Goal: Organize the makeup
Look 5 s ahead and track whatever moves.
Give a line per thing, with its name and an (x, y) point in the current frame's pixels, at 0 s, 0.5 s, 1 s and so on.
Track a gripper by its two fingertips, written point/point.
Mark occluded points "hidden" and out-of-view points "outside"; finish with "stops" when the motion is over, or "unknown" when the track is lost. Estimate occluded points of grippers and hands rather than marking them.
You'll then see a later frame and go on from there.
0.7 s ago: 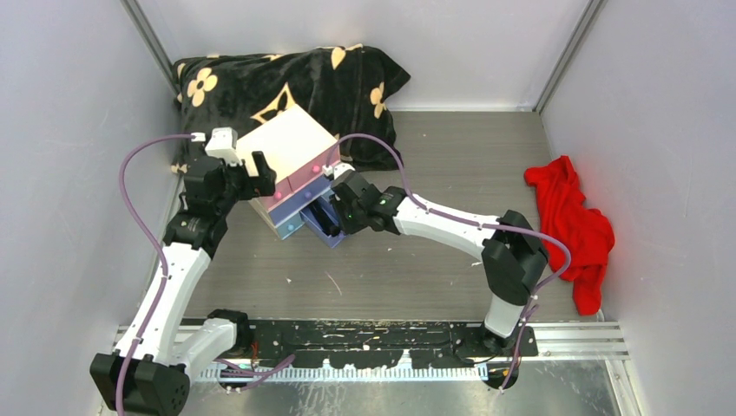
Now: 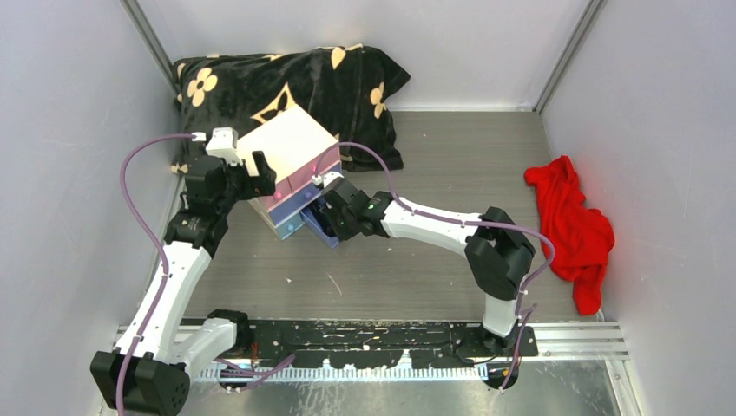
small blue-purple drawer: (327, 222) (327, 222) (327, 222) (327, 222) (327, 222) (325, 221) (323, 221) (317, 215) (311, 209) stops
robot's right gripper: (336, 233)/(340, 231) (328, 231)/(331, 228) (326, 231)/(330, 229) (341, 221)/(349, 215) (366, 242)/(367, 241) (346, 236)/(347, 236) (336, 236)/(337, 236) (324, 225)/(324, 225) (311, 211)/(311, 211) (310, 214)/(310, 214) (335, 212)/(362, 194)

